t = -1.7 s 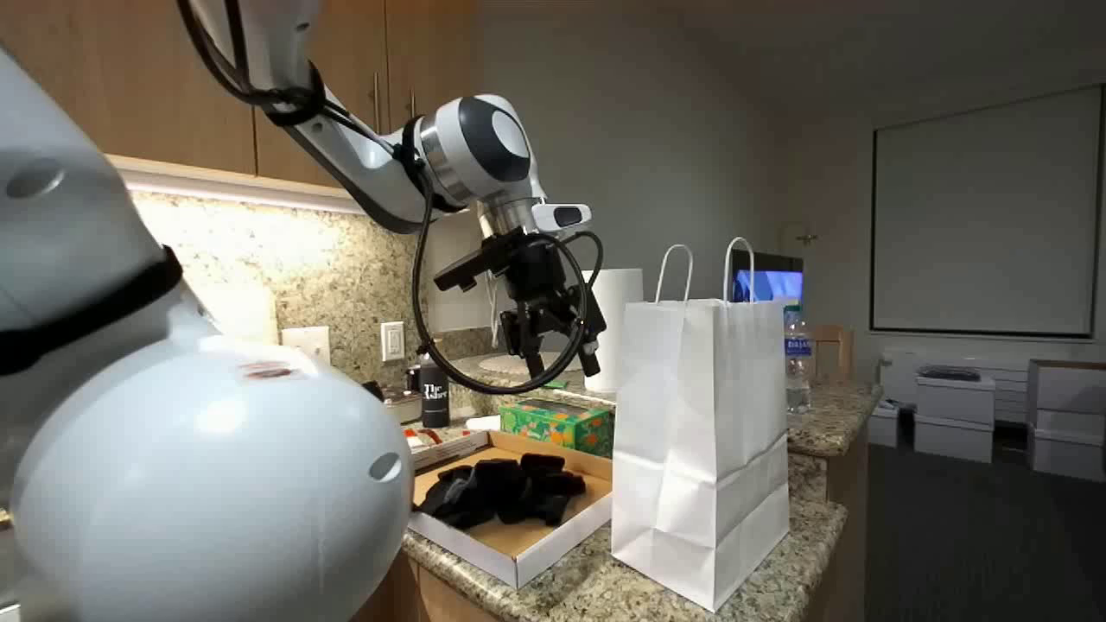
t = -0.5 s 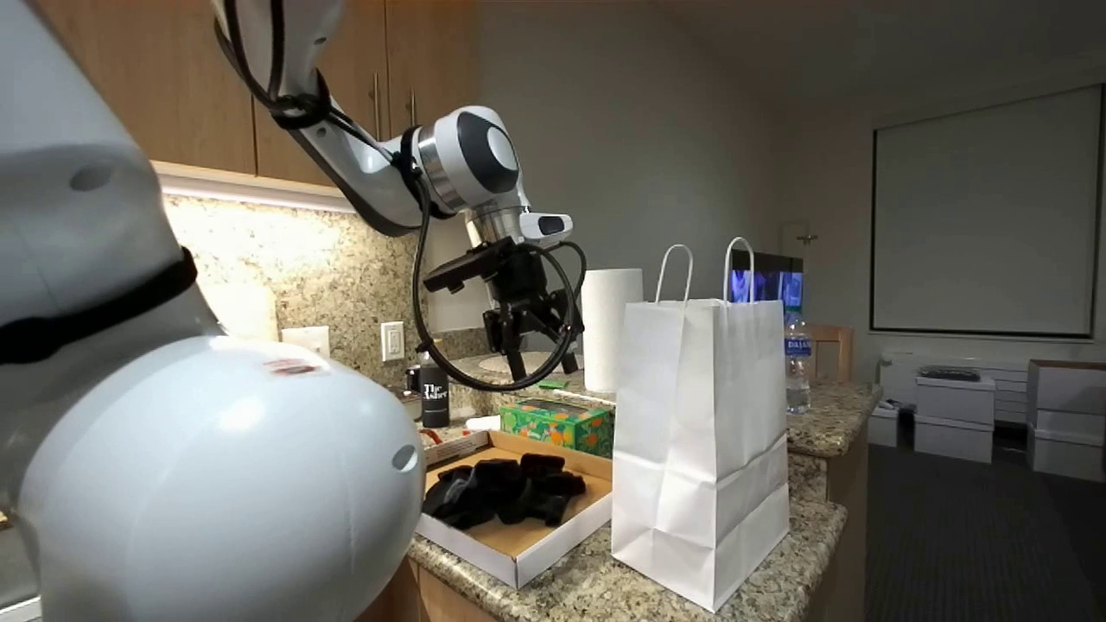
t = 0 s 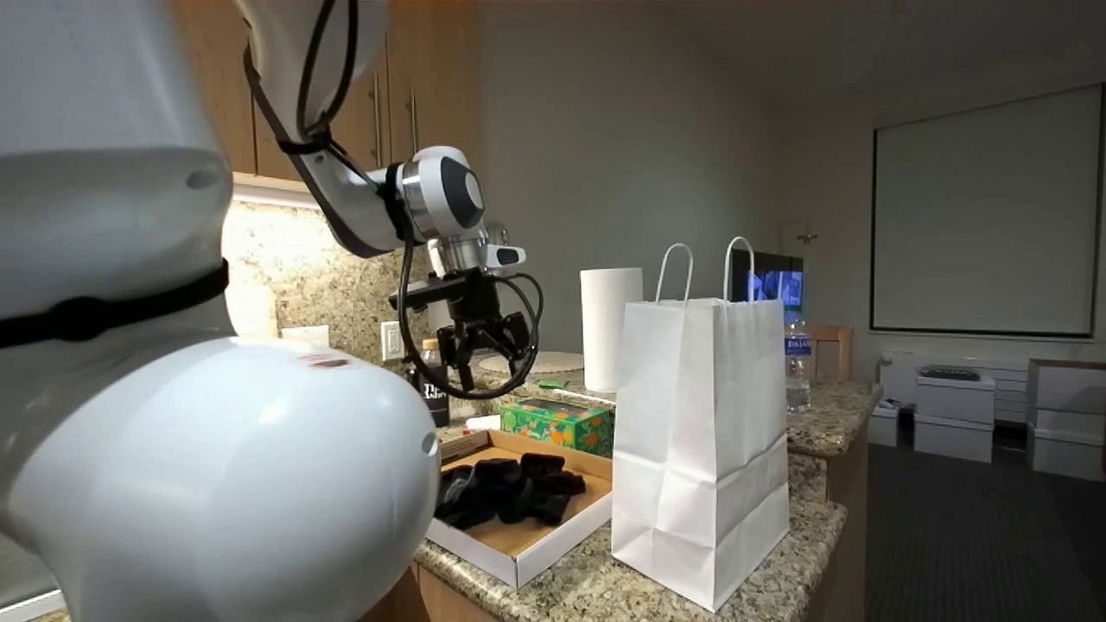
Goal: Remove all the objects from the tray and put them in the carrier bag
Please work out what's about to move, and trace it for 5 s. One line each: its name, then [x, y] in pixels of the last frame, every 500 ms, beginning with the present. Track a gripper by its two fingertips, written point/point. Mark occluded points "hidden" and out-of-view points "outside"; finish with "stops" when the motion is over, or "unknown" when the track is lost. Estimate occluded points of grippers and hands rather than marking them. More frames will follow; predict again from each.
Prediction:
gripper: [519, 385]/[473, 390] [507, 406]/[461, 410] [480, 448]/[437, 442] [502, 471]/[465, 458] [492, 499]/[456, 485] [487, 509]/[461, 499] [472, 508]/[462, 505] [464, 498]/[454, 495] [461, 494]/[451, 490] [463, 488]/[459, 487] [475, 455]/[471, 454]

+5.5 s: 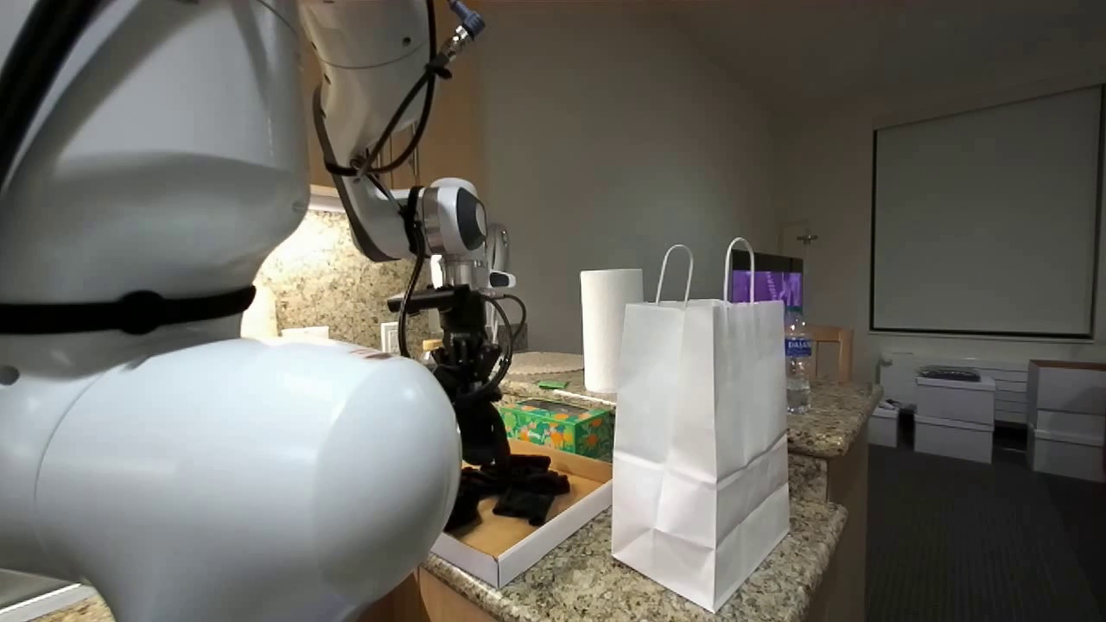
black cloth glove: [479, 434] [471, 349] [499, 280] [543, 213] [594, 173] [637, 186] [665, 204] [670, 230] [672, 257] [672, 271] hidden
gripper: [473, 404]/[469, 404] [469, 334]/[465, 335] [503, 262]/[499, 264] [543, 191]/[539, 193] [605, 139]/[601, 142] [657, 145]/[653, 147] [671, 193]/[667, 194] [677, 220]/[673, 222] [685, 233]/[680, 235] [692, 230]/[672, 235] [693, 196]/[653, 205]

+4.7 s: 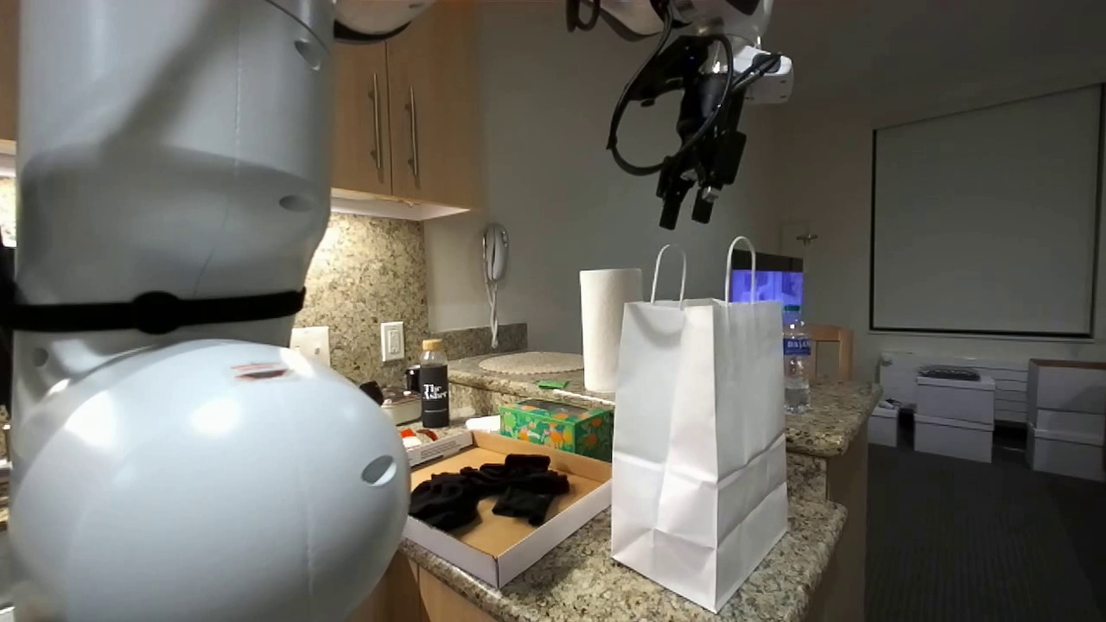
black cloth glove: [520, 477] [520, 477] [520, 477] [520, 477] [520, 477] [520, 477] [519, 478] [517, 482] [518, 480] [523, 396] [527, 311]
gripper: [699, 222]/[670, 229] [650, 176]/[608, 189] [538, 238]/[496, 249] [530, 350]/[488, 355] [542, 423]/[501, 422] [541, 474]/[505, 463] [538, 492]/[507, 475] [527, 493]/[513, 483] [526, 489]/[520, 486] [511, 450]/[505, 448] [509, 342]/[503, 343]

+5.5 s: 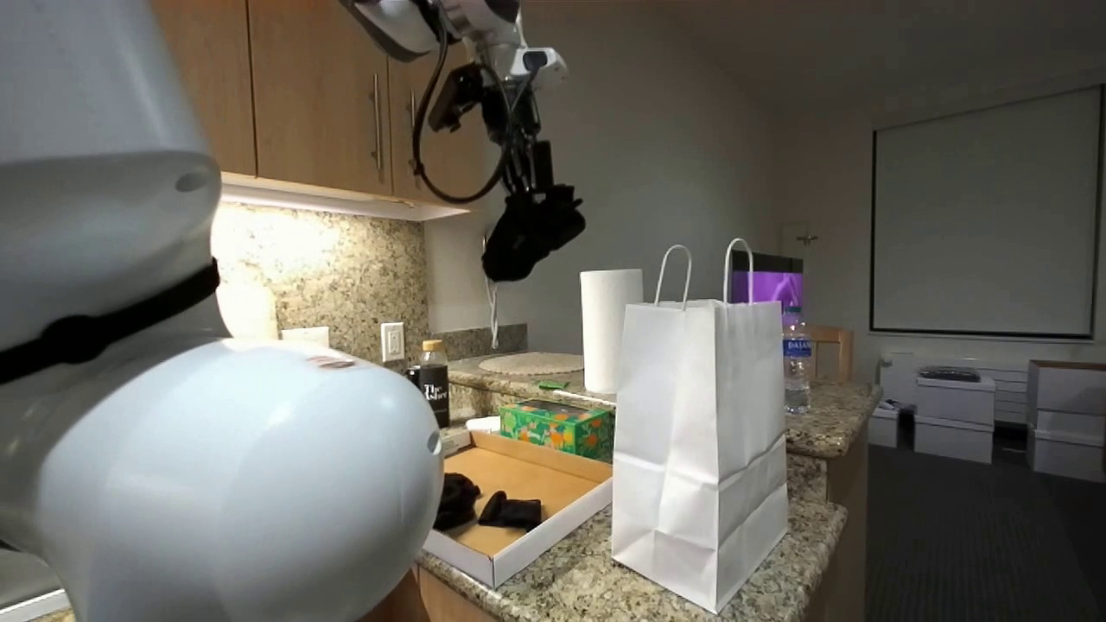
black cloth glove: [531, 232] [578, 220] [626, 209] [666, 204] [677, 224] [688, 244] [699, 265] [707, 287] hidden hidden hidden
gripper: [539, 224]/[534, 227] [624, 176]/[620, 179] [700, 192]/[697, 195] [660, 192]/[661, 195] [687, 214]/[689, 218] [710, 216]/[711, 220] [694, 256]/[696, 260] [690, 244]/[694, 254] [676, 214]/[678, 234] [587, 213]/[579, 231] [539, 296]/[519, 302]

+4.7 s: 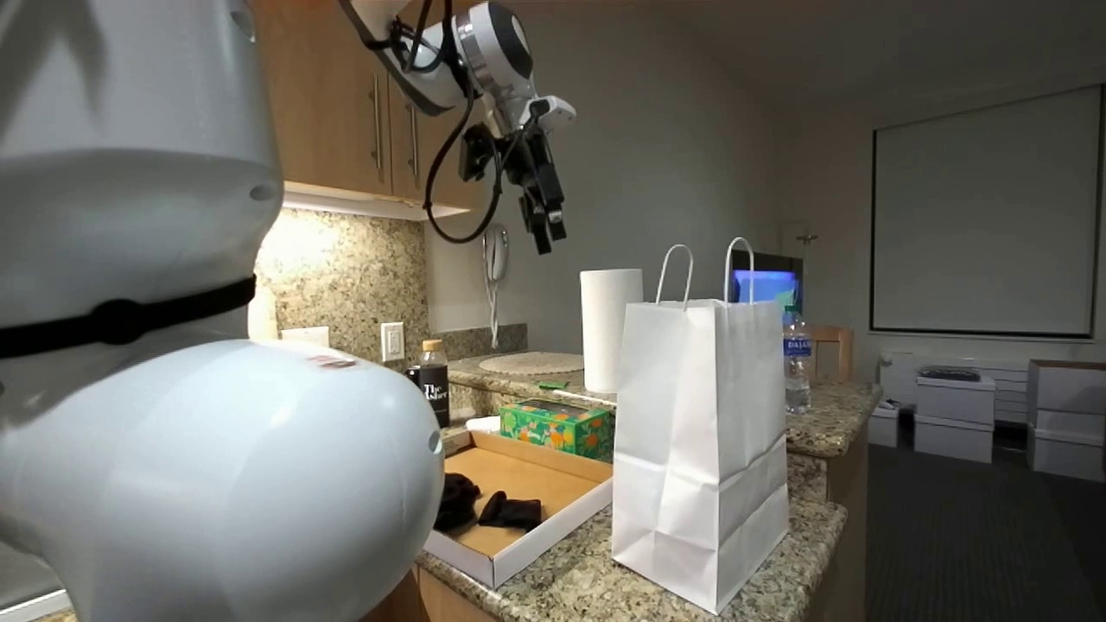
black cloth glove: [441, 499] [441, 499] [441, 499] [441, 499] [441, 499] [441, 499] [443, 498] [445, 496] [467, 442] [498, 362] [534, 281]
gripper: [563, 235]/[551, 249] [534, 332]/[509, 333] [509, 407]/[473, 402] [454, 454]/[410, 448] [442, 499]/[390, 492] [448, 508]/[403, 501] [445, 511]/[425, 508] [436, 505]/[431, 504] [454, 457]/[449, 456] [483, 367]/[478, 368] [527, 261]/[522, 263]

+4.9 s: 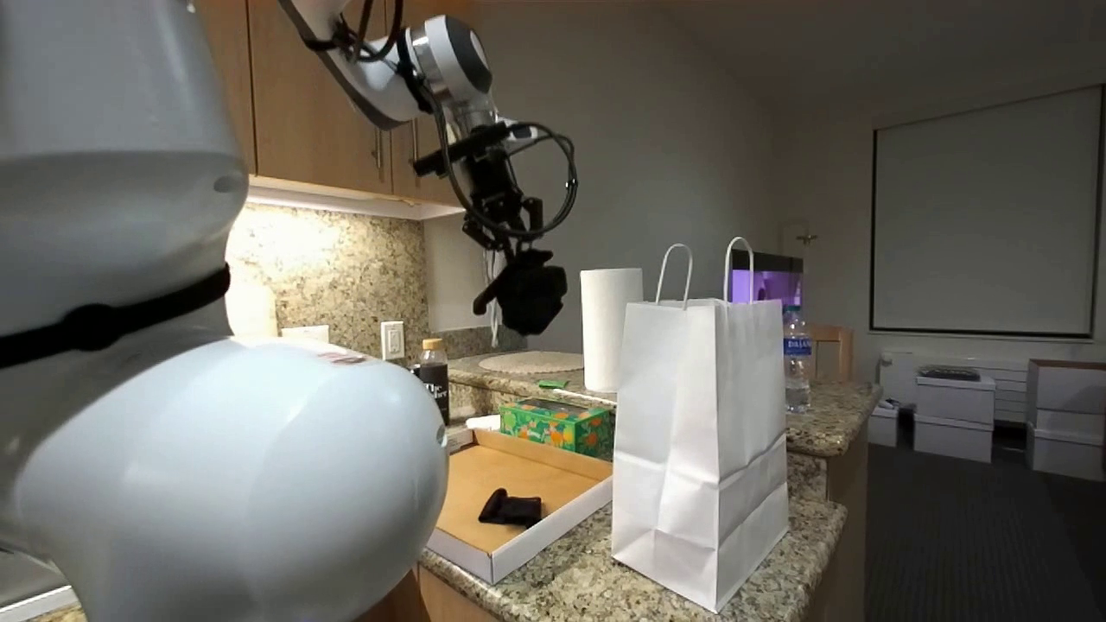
black cloth glove: [525, 292] [587, 213] [655, 164] [661, 200] [666, 230] hidden hidden hidden hidden hidden hidden
gripper: [521, 274]/[516, 276] [585, 185]/[580, 187] [653, 133]/[648, 137] [661, 166]/[657, 169] [668, 206]/[664, 208] [667, 214]/[663, 216] [679, 227]/[676, 229] [690, 234]/[678, 240] [675, 213]/[651, 225] [588, 218]/[556, 230] [534, 262]/[494, 273]

